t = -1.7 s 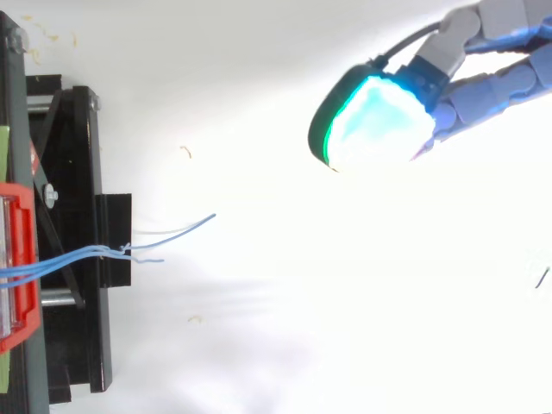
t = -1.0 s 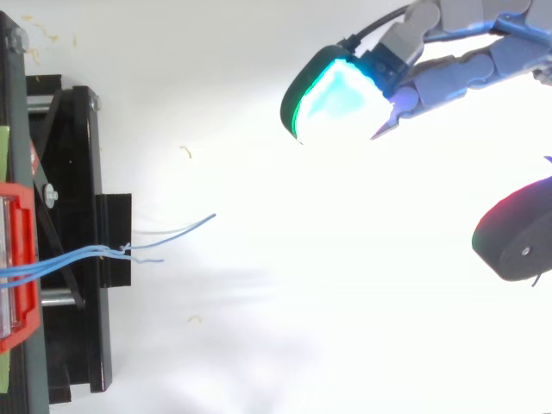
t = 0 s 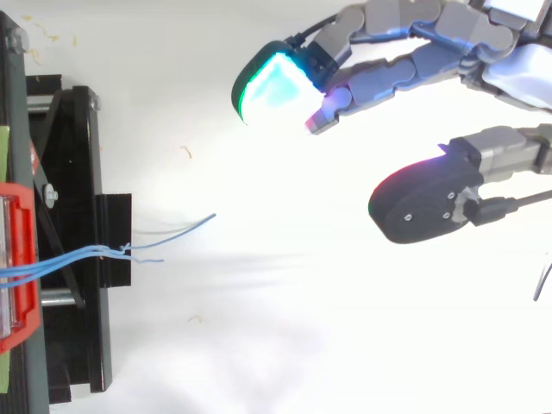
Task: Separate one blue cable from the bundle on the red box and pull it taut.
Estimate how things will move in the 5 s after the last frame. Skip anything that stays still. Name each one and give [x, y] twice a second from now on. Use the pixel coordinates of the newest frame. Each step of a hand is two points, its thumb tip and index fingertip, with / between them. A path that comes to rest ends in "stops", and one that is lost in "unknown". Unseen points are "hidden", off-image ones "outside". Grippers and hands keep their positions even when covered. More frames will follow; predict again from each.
robot hand: [372, 190]/[258, 129] [342, 184]/[245, 126] [313, 178]/[232, 123] [291, 171]/[223, 118] [282, 163]/[220, 111] [265, 171]/[208, 120] [241, 189]/[190, 141] [232, 189]/[182, 139] [211, 190]/[164, 142] [153, 206]/[113, 169] [136, 267]/[82, 223]

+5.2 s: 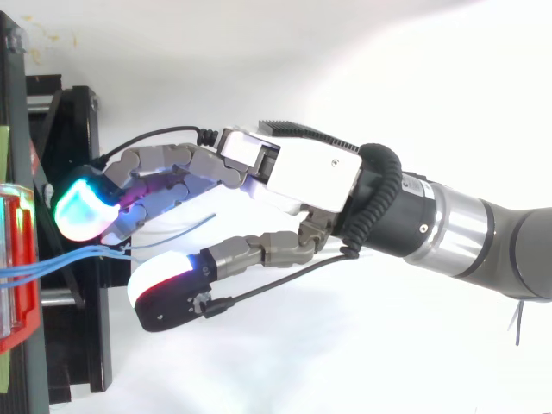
blue cable: [82, 254] [82, 254] [82, 254] [82, 259] [86, 268] [96, 276] [105, 272] [112, 269] [118, 265] [121, 269] [120, 274]
blue cable with long tip: [107, 250] [107, 250] [107, 250] [107, 260] [111, 272] [119, 279] [126, 272] [131, 266] [136, 262] [143, 264] [140, 268]
blue cable: [69, 256] [69, 256] [69, 256] [72, 260] [79, 268] [91, 275] [100, 273] [107, 269] [114, 265] [118, 269] [124, 272]
robot hand: [133, 283]/[74, 236] [136, 275]/[80, 234] [135, 276]/[83, 241] [122, 293]/[86, 274] [115, 308]/[92, 305] [120, 310]/[104, 318] [127, 298]/[120, 308] [131, 288]/[131, 301] [133, 279]/[140, 295] [136, 282]/[141, 297] [147, 309]/[141, 302]

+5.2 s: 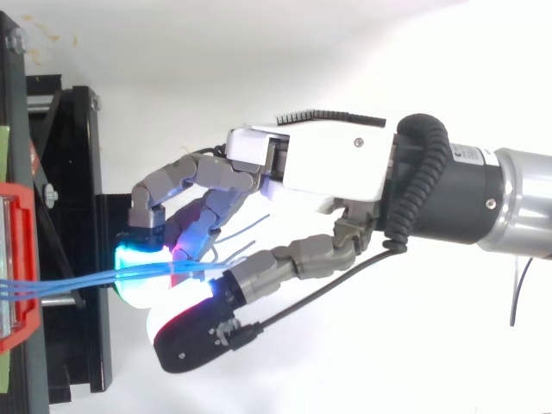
blue cable: [119, 275] [121, 273] [122, 276] [124, 280] [124, 281] [122, 277] [125, 283] [127, 286] [130, 289] [133, 292] [134, 288]
blue cable with long tip: [138, 269] [139, 267] [141, 272] [147, 275] [144, 277] [138, 272] [144, 278] [147, 282] [147, 285] [148, 287] [152, 284]
blue cable: [126, 273] [126, 271] [126, 275] [126, 279] [126, 280] [123, 276] [128, 282] [131, 285] [133, 288] stops
robot hand: [152, 321]/[141, 304] [152, 310]/[146, 304] [140, 292]/[145, 310] [145, 300]/[141, 313] [143, 304]/[142, 317] [147, 319]/[132, 314] [148, 313]/[135, 317] [161, 316]/[145, 318] [174, 329]/[152, 321] [176, 330]/[154, 324] [162, 301]/[159, 321]

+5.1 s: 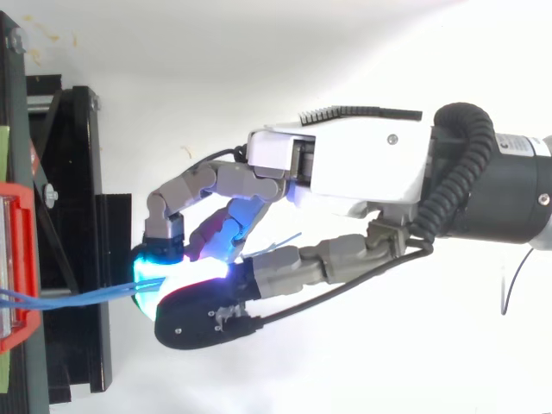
blue cable: [135, 287] [135, 289] [136, 284] [138, 289] [139, 288] [141, 284] [142, 279] stops
blue cable with long tip: [154, 283] [155, 285] [156, 282] [156, 287] [156, 294] [156, 306] [155, 319] [155, 328] [155, 331] [151, 333] [144, 332]
blue cable: [136, 287] [140, 287] [139, 284] [141, 289] [141, 294] [141, 302] [141, 310] [140, 318] [138, 322] [136, 319] [105, 300]
robot hand: [159, 294]/[160, 320] [185, 315]/[159, 321] [177, 325]/[161, 318] [173, 315]/[164, 323] [164, 312]/[167, 323] [170, 313]/[167, 321] [175, 314]/[167, 319] [181, 332]/[168, 321] [187, 338]/[170, 324] [183, 342]/[170, 325] [180, 335]/[170, 323]

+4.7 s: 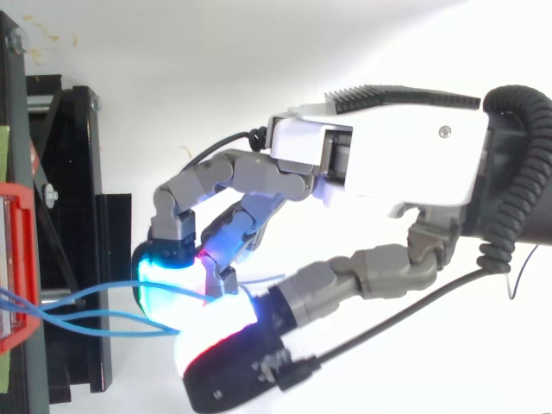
blue cable: [145, 285] [146, 279] [147, 280] [148, 285] [149, 275] [157, 244] [171, 210] [174, 210] [173, 206] stops
blue cable with long tip: [148, 334] [141, 330] [119, 323] [86, 314] [93, 307] [100, 288] [103, 272] stops
blue cable: [135, 317] [85, 288] [65, 279] [63, 284] [73, 279] [78, 270] [79, 277] [83, 267] stops
robot hand: [179, 349]/[170, 326] [180, 326]/[171, 322] [179, 316]/[171, 321] [176, 314]/[172, 323] [177, 304]/[172, 314] [206, 282]/[196, 289] [240, 256]/[229, 260] [232, 257]/[230, 263] [229, 245]/[222, 256] [226, 233]/[214, 249] [226, 228]/[212, 247]

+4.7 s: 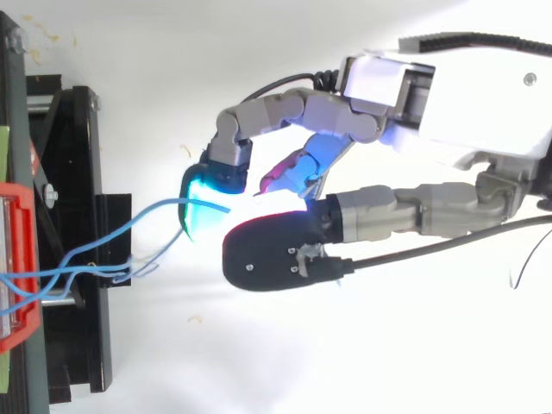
blue cable: [172, 202] [176, 204] [179, 206] [182, 208] [186, 210] [200, 208] [204, 218] [205, 232] [205, 246] [192, 271] [188, 292]
blue cable with long tip: [103, 268] [104, 269] [104, 269] [104, 270] [104, 271] [106, 272] [106, 274] [107, 276] [107, 279] [107, 290] [107, 296]
robot hand: [225, 228]/[210, 247] [227, 229]/[212, 248] [229, 230]/[214, 248] [231, 231]/[216, 249] [245, 247]/[219, 250] [260, 247]/[235, 237] [265, 252]/[248, 241] [268, 258]/[259, 250] [271, 265]/[270, 259] [276, 277]/[264, 282] [281, 297]/[263, 303]

